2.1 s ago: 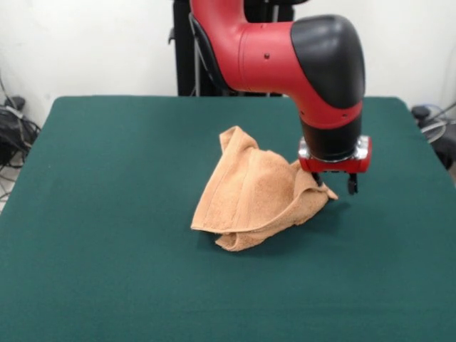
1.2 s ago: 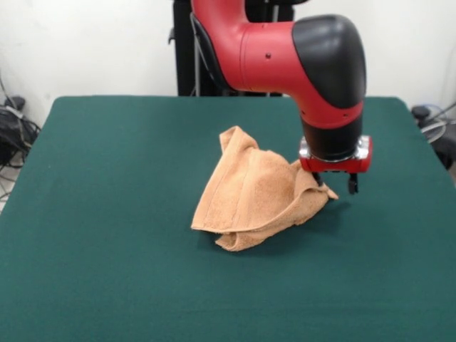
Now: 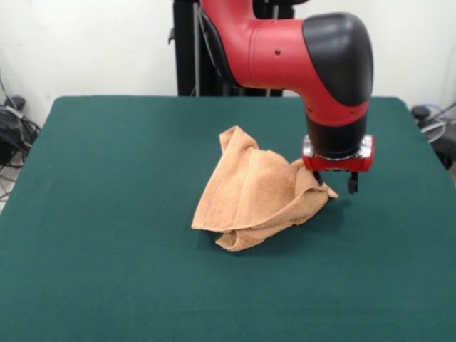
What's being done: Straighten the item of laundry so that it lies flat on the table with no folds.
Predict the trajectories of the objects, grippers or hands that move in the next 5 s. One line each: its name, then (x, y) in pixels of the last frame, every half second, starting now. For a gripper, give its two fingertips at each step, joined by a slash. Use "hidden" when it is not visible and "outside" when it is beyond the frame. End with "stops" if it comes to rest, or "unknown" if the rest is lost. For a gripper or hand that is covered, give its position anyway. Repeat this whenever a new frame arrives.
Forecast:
gripper: (352, 191)/(327, 191) (349, 189)/(324, 188) (348, 189)/(323, 188) (348, 189)/(323, 188) (348, 189)/(323, 188) (348, 189)/(323, 188) (348, 189)/(323, 188) (348, 189)/(323, 188) (348, 189)/(323, 188) (348, 189)/(323, 188) (325, 188)/(325, 188)

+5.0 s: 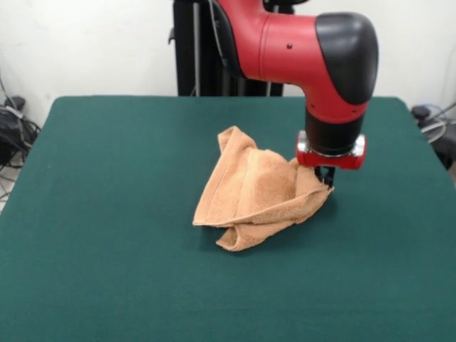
orange towel: (258, 191) (256, 191) (252, 191) (244, 192) stops
gripper: (325, 188)/(325, 188) (323, 186)/(323, 186) (319, 185)/(319, 185) (302, 178)/(302, 178) (294, 162)/(294, 162) (293, 129)/(293, 129) (289, 128)/(289, 128) (289, 132)/(289, 132) (284, 138)/(284, 138) (276, 144)/(276, 144) (277, 132)/(277, 132)

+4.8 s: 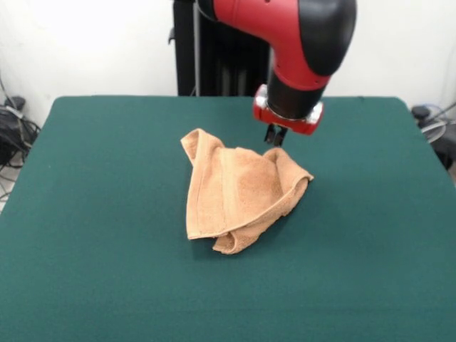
gripper: (273, 144)/(273, 144) (289, 109)/(289, 109) (281, 126)/(281, 126) (270, 162)/(270, 162) (278, 161)/(278, 161) (283, 165)/(283, 165) (279, 160)/(279, 160) (275, 154)/(275, 154) (273, 149)/(273, 149) (273, 148)/(273, 148) (270, 140)/(270, 140)

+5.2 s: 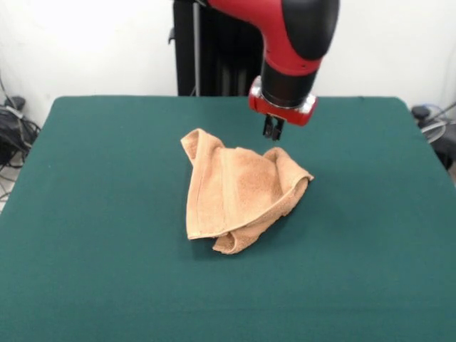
gripper: (272, 138)/(272, 138) (286, 113)/(286, 113) (282, 107)/(282, 107) (280, 98)/(280, 98) (281, 81)/(281, 81) (266, 84)/(266, 84) (253, 92)/(253, 92) (253, 95)/(253, 95) (250, 111)/(250, 111) (248, 116)/(248, 116) (249, 128)/(249, 128)

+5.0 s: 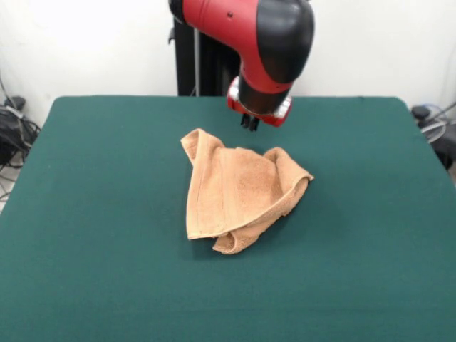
gripper: (249, 128)/(249, 128) (250, 131)/(250, 131) (252, 133)/(252, 133) (254, 138)/(254, 138) (249, 145)/(249, 145) (250, 147)/(250, 147) (250, 151)/(250, 151) (253, 154)/(253, 154) (275, 127)/(275, 127) (287, 80)/(287, 80) (289, 42)/(289, 42)

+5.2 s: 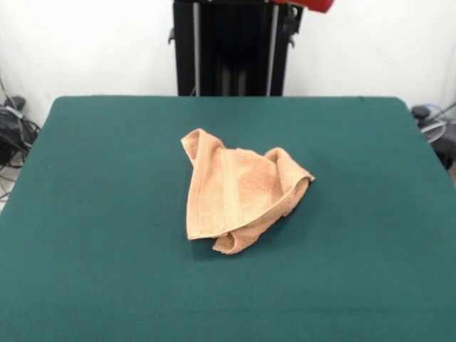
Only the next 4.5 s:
gripper: (290, 33)/(290, 33) (281, 33)/(281, 33) (277, 44)/(277, 44) (283, 54)/(283, 54) (282, 65)/(282, 65) (278, 81)/(278, 81) (274, 101)/(274, 101) (272, 118)/(272, 118) (274, 120)/(274, 120) (284, 121)/(284, 121)

